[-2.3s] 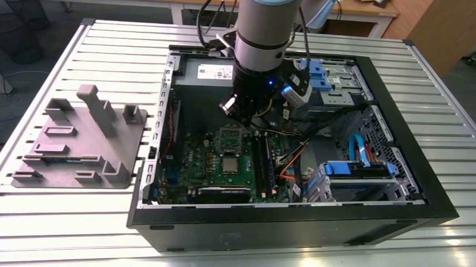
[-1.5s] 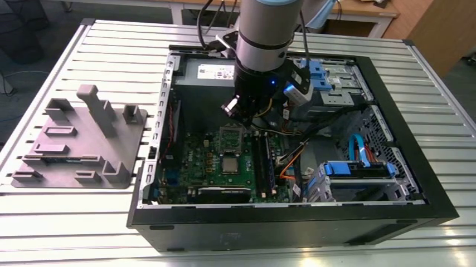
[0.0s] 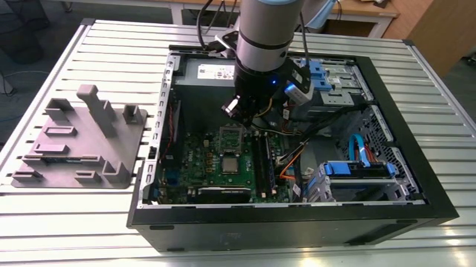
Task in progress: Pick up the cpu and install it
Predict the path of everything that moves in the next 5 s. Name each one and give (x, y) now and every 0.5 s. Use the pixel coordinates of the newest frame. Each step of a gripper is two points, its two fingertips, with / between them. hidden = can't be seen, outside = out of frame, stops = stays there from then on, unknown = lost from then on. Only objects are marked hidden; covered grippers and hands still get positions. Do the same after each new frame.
metal CPU socket retention bracket: (231, 140) (231, 140) (231, 140) (231, 140) (231, 140) (231, 141) (231, 142) (231, 142) (230, 147) (230, 154) (230, 160)
gripper: (248, 129)/(248, 129) (249, 129)/(248, 129) (249, 130)/(248, 130) (249, 130)/(248, 130) (249, 130)/(249, 130) (249, 130)/(249, 130) (249, 131)/(249, 132) (249, 135)/(249, 135) (250, 139)/(250, 139) (250, 143)/(250, 143) (251, 147)/(251, 147)

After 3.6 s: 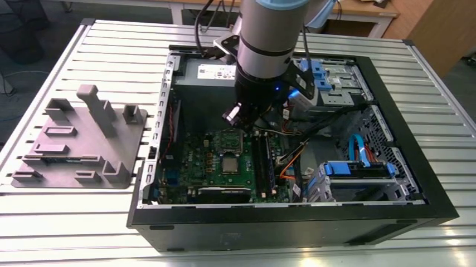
metal CPU socket retention bracket: (231, 142) (230, 149) (230, 155) (230, 161) stops
gripper: (249, 135)/(249, 136) (250, 140)/(250, 140) (250, 144)/(250, 144) (251, 148)/(251, 148) (251, 151)/(251, 151) (251, 151)/(251, 151) (242, 151)/(242, 151) stops

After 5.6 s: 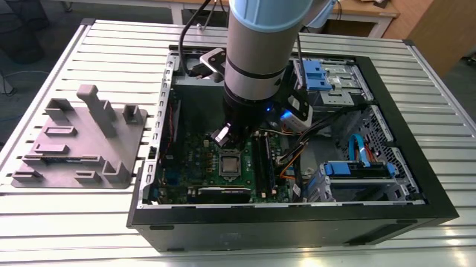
gripper: (242, 153)/(242, 153) (244, 153)/(244, 153) (245, 153)/(245, 153) (248, 153)/(248, 153) (248, 153)/(248, 153) (248, 151)/(248, 152) (249, 148)/(248, 148) (249, 146)/(248, 146) (248, 144)/(248, 144) (248, 142)/(248, 142) (248, 139)/(248, 139)

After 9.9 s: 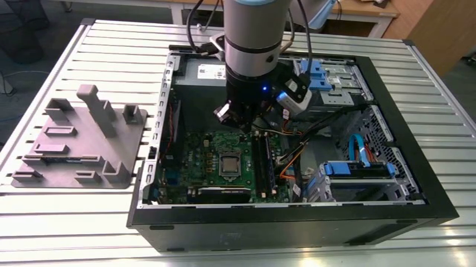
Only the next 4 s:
gripper: (248, 135)/(248, 135) (248, 137)/(248, 137) (249, 139)/(248, 139) (249, 143)/(248, 143) stops

